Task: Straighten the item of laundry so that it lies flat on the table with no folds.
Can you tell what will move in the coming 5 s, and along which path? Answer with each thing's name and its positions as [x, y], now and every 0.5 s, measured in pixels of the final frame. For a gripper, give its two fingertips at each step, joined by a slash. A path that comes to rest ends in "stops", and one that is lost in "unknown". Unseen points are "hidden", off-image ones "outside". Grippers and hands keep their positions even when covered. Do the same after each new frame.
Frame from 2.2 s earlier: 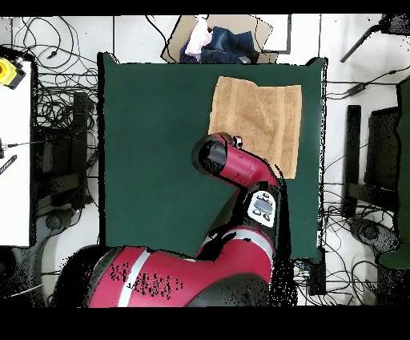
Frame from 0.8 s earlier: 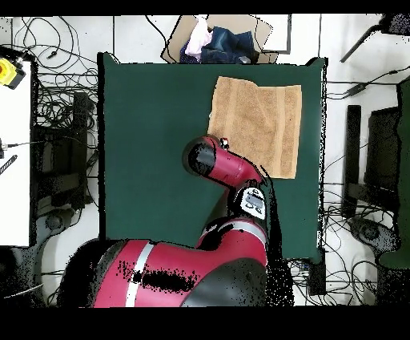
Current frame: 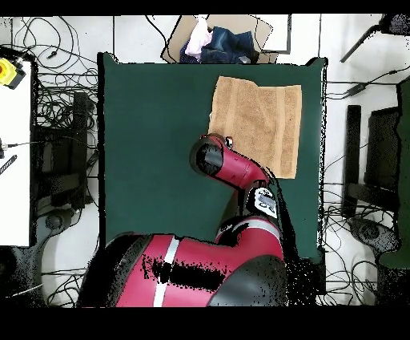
gripper: [214, 138]/[224, 139] [214, 138]/[224, 138] [211, 138]/[222, 138] [194, 142]/[205, 142] [190, 144]/[201, 145] [191, 143]/[202, 144] [193, 142]/[204, 143] [223, 144]/[234, 146] [230, 147]/[241, 149] [221, 144]/[232, 145] [221, 143]/[232, 145]

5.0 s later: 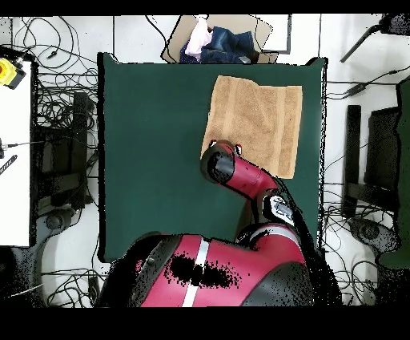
tan towel: [253, 127] [253, 127] [253, 127] [246, 126] [243, 126] stops
gripper: [221, 143]/[232, 145] [221, 143]/[232, 145] [221, 143]/[232, 145] [215, 141]/[226, 143] [190, 135]/[201, 138] [185, 133]/[196, 136] [195, 130]/[207, 133] [211, 122]/[224, 126] [215, 122]/[227, 126] [221, 122]/[234, 126] [225, 125]/[237, 128]

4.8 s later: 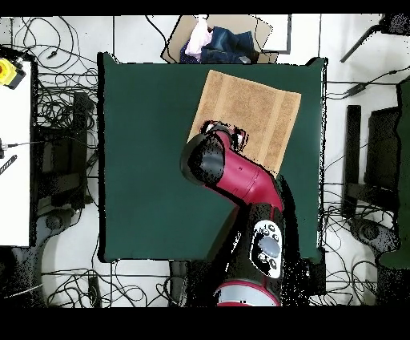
gripper: [223, 123]/[236, 127] [232, 128]/[244, 132] [243, 136]/[255, 139] [243, 142]/[255, 145] [239, 140]/[251, 143] [239, 139]/[251, 141] [242, 138]/[255, 140] [246, 136]/[260, 139] [249, 136]/[262, 140] [242, 143]/[254, 146] [233, 142]/[245, 145]

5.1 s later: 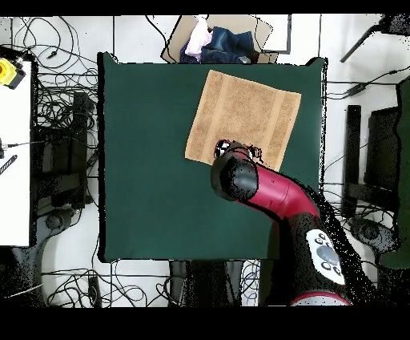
gripper: [230, 142]/[242, 144] [226, 139]/[239, 142] [243, 141]/[255, 144] [245, 148]/[256, 151] [234, 148]/[245, 150] [227, 143]/[239, 145] [240, 146]/[251, 149] [237, 154]/[247, 157] [235, 153]/[245, 155] [234, 152]/[245, 154] [233, 150]/[243, 153]

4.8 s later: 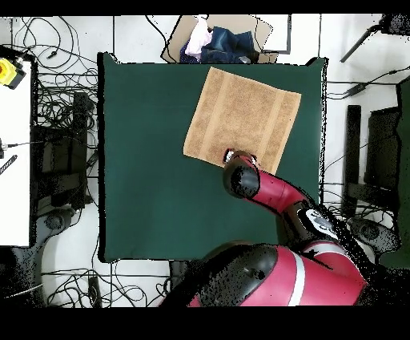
gripper: [233, 151]/[243, 153] [233, 150]/[243, 152] [233, 150]/[243, 152] [234, 152]/[245, 153] [243, 169]/[253, 171] [249, 186]/[260, 188] [250, 182]/[261, 183] [252, 175]/[263, 176] [252, 173]/[263, 175] [252, 172]/[263, 173] [252, 172]/[263, 172]

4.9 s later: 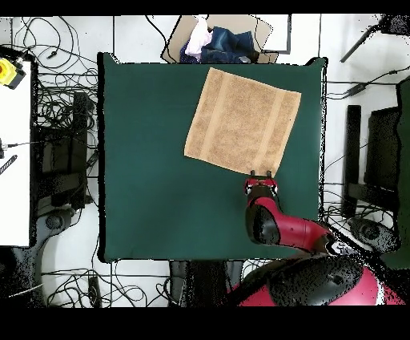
gripper: [252, 172]/[263, 172] [252, 172]/[263, 172] [252, 172]/[263, 172] [253, 172]/[263, 172] [259, 184]/[270, 186] [268, 177]/[281, 178] [265, 166]/[277, 167] [252, 159]/[263, 160] [249, 156]/[261, 156] [251, 148]/[263, 149] [248, 146]/[260, 147]

